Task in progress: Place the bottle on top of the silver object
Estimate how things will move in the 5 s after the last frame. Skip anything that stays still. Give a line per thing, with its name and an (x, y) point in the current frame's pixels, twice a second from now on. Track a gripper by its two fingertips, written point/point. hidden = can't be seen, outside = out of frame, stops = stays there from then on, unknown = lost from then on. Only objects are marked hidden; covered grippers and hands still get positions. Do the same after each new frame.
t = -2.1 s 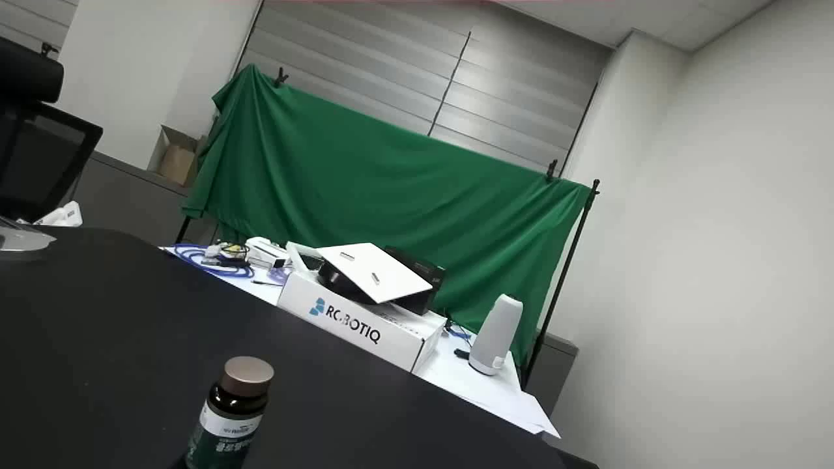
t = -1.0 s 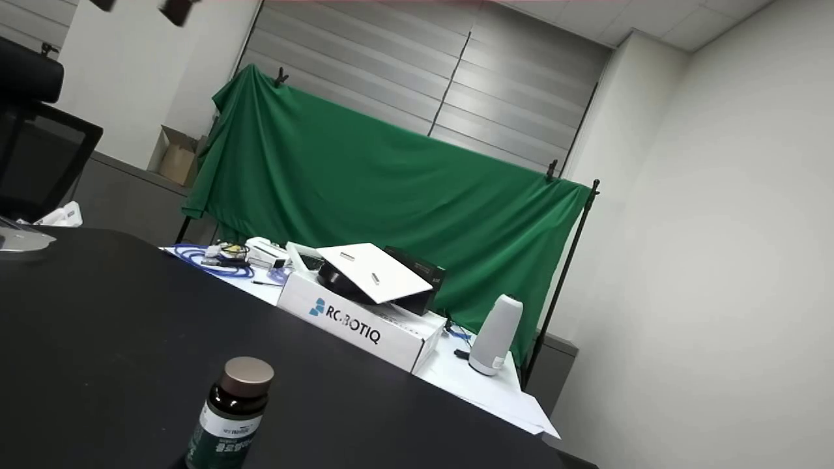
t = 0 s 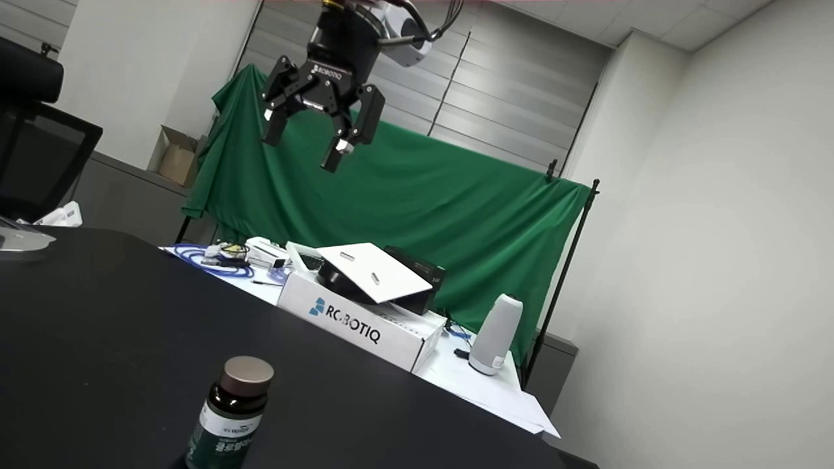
dark bottle with green label: (229, 418) (229, 418) (229, 418) (229, 418) (229, 418) (230, 418) (231, 418) (231, 418) (230, 418) (225, 404) (212, 330)
gripper: (327, 170)/(273, 146) (323, 224)/(268, 201) (303, 325)/(248, 294) (303, 379)/(258, 342) (290, 401)/(260, 360) (286, 396)/(258, 356) (284, 393)/(257, 354) (279, 391)/(254, 352) (254, 401)/(235, 365) (243, 391)/(226, 367) (240, 308)/(217, 292)

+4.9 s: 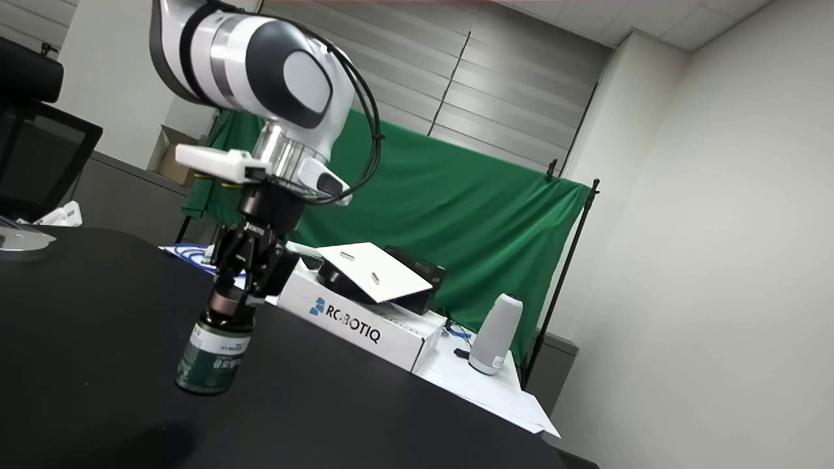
dark bottle with green label: (218, 343) (174, 249) (88, 203) (60, 191) (77, 201) (80, 205) (50, 191) (24, 190) (16, 201) (15, 211) (15, 214)
gripper: (241, 322)/(218, 306) (198, 231)/(171, 219) (96, 179)/(61, 165) (81, 176)/(46, 161) (96, 183)/(60, 170) (105, 197)/(70, 185) (78, 180)/(41, 167) (45, 178)/(4, 165) (40, 190)/outside (40, 199)/outside (51, 194)/outside

